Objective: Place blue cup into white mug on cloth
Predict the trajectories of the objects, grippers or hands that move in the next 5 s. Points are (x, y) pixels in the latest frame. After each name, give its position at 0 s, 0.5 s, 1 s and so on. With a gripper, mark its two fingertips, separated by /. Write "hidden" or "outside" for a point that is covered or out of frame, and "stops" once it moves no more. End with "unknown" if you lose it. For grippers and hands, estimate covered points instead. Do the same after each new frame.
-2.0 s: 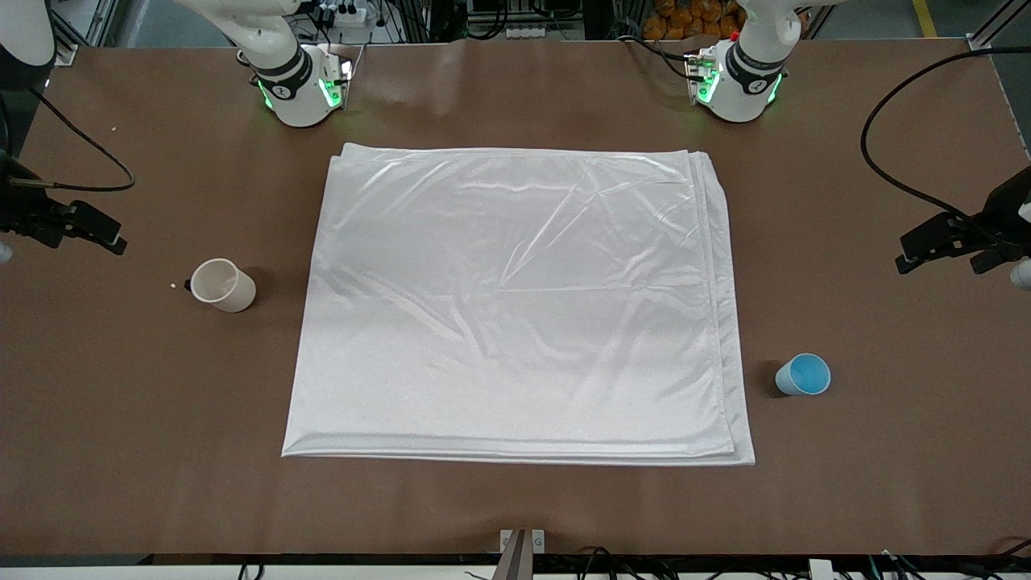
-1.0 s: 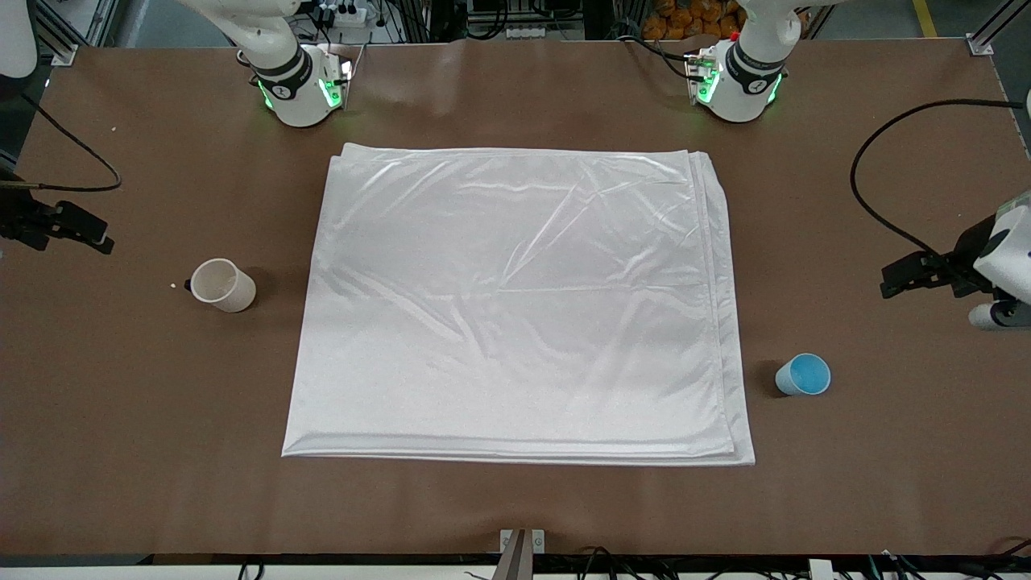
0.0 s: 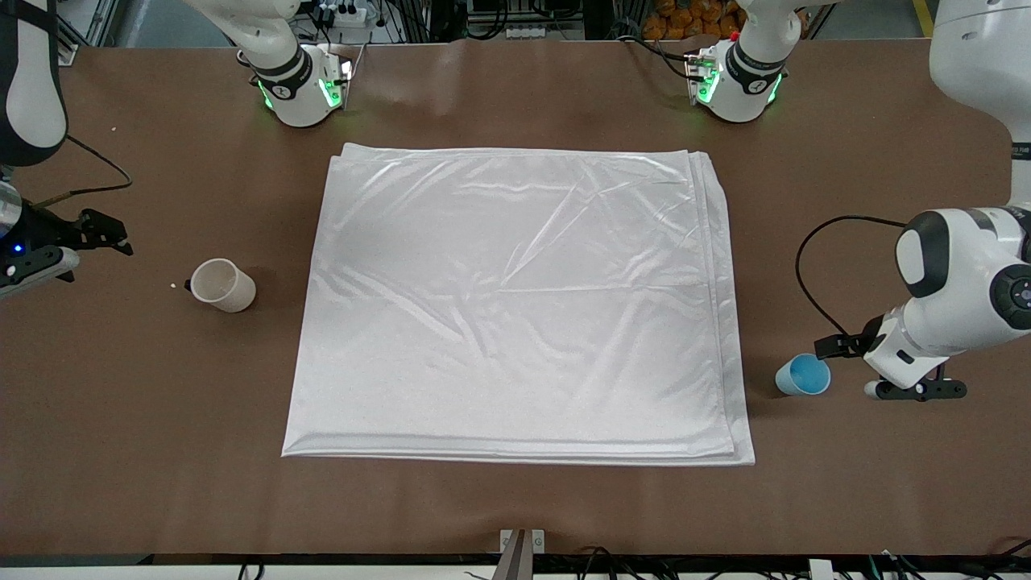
white mug: (222, 285) (222, 285) (222, 285) (222, 285) (222, 285) (222, 285) (222, 285) (222, 285) (234, 284) (287, 288) (375, 280)
left gripper: (129, 255)/(131, 243) (132, 266)/(147, 250) (126, 298)/(156, 254) (148, 300)/(168, 258) (163, 302)/(176, 263) (178, 300)/(189, 265) (188, 297)/(197, 271) (190, 292)/(198, 279) (201, 290)/(208, 279) (255, 293)/(261, 282) (345, 285)/(351, 275)
right gripper: (815, 345)/(820, 358) (804, 356)/(810, 369) (800, 363)/(806, 376) (798, 368)/(804, 380) (801, 370)/(807, 381) (807, 372)/(813, 382) (819, 373)/(824, 383) (820, 369)/(825, 379) (810, 366)/(815, 375) (809, 362)/(814, 372) (805, 356)/(810, 366)

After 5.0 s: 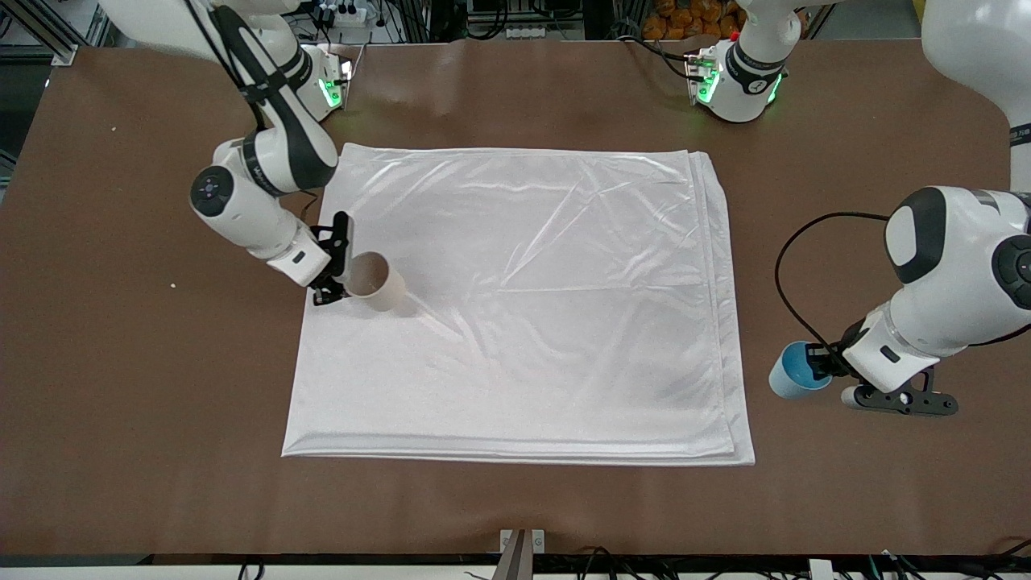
white mug: (375, 280) (445, 267) (485, 272) (490, 277) stops
blue cup: (799, 369) (805, 360) (802, 358) (801, 358) (799, 358) (775, 356) (737, 348) (666, 327) (595, 298) hidden (495, 279)
left gripper: (345, 285)/(351, 275) (416, 273)/(421, 264) (459, 279)/(466, 269) (462, 282)/(469, 272) (464, 285)/(470, 275) (456, 300)/(478, 275) (418, 302)/(447, 277) (311, 303)/(335, 275) (167, 290)/(197, 284) (85, 282)/(158, 238) (148, 246)/(156, 238)
right gripper: (805, 356)/(810, 366) (811, 347)/(816, 357) (809, 345)/(814, 354) (807, 345)/(812, 354) (805, 345)/(810, 354) (781, 343)/(786, 353) (742, 335)/(746, 345) (669, 317)/(675, 326) (594, 291)/(601, 300) (519, 274)/(525, 282) (487, 272)/(495, 279)

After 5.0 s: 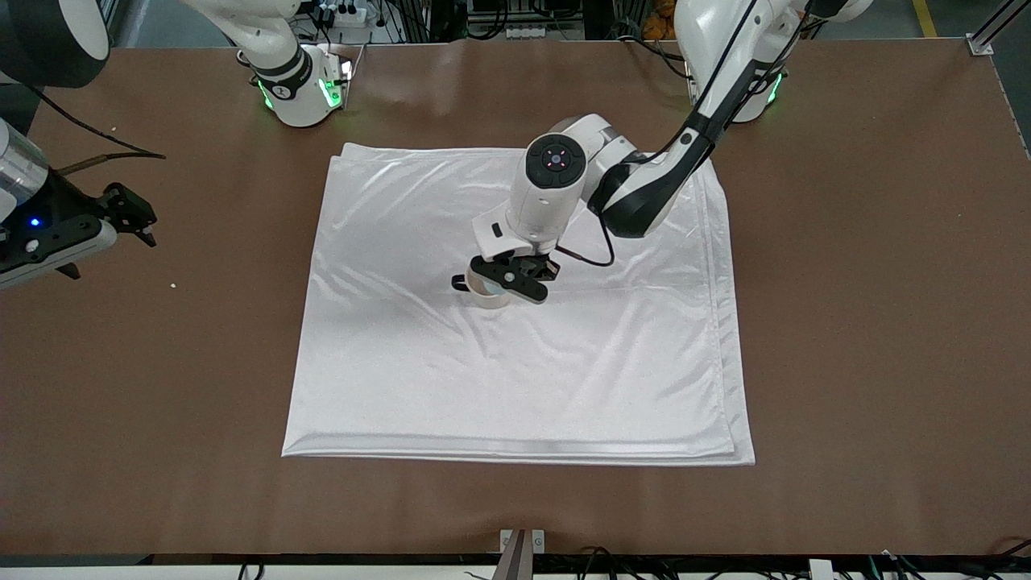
left gripper: (148, 246)/(156, 238) (150, 251)/(155, 240) (151, 250)/(157, 237) (145, 244)/(151, 231) (133, 233)/(140, 219) (109, 230)/(115, 216) (116, 230)/(122, 217) (116, 230)/(122, 217) (114, 230)/(121, 217) (109, 229)/(116, 216) (98, 214)/(105, 201)
right gripper: (487, 272)/(495, 279) (485, 272)/(493, 279) (485, 274)/(493, 280) (483, 276)/(497, 282) (482, 273)/(504, 282) (514, 286)/(532, 291) (618, 307)/(633, 303) (738, 303)/(746, 322) (783, 287)/(791, 306) (812, 284)/(820, 303) (825, 279)/(833, 296)

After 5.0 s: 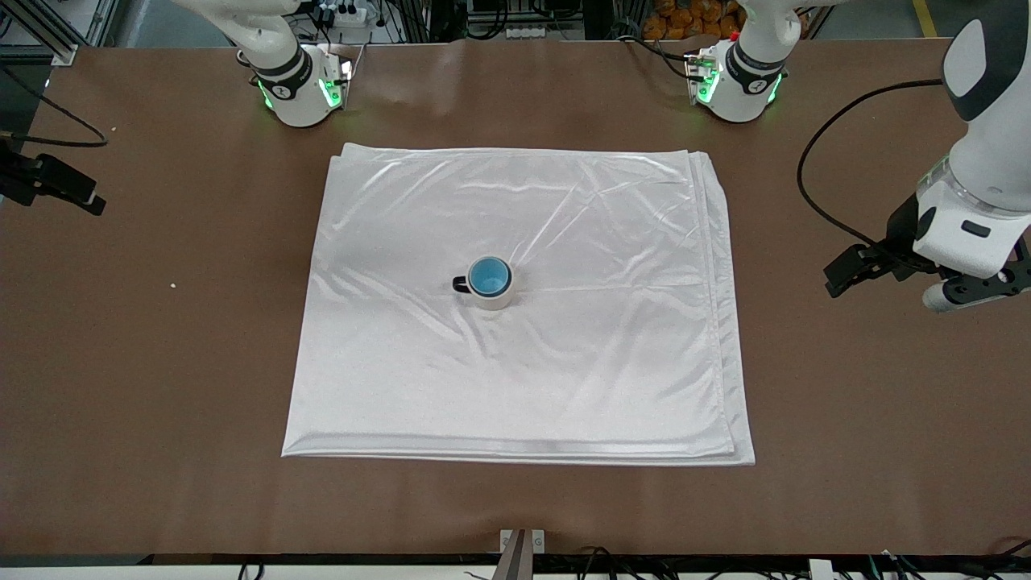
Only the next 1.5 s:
left gripper: (98, 214)/(105, 201) (84, 201)/(90, 188) (77, 204)/(84, 190) (80, 208)/(86, 195)
right gripper: (825, 279)/(833, 296) (857, 271)/(865, 288) (850, 260)/(857, 278) (852, 256)/(858, 274)

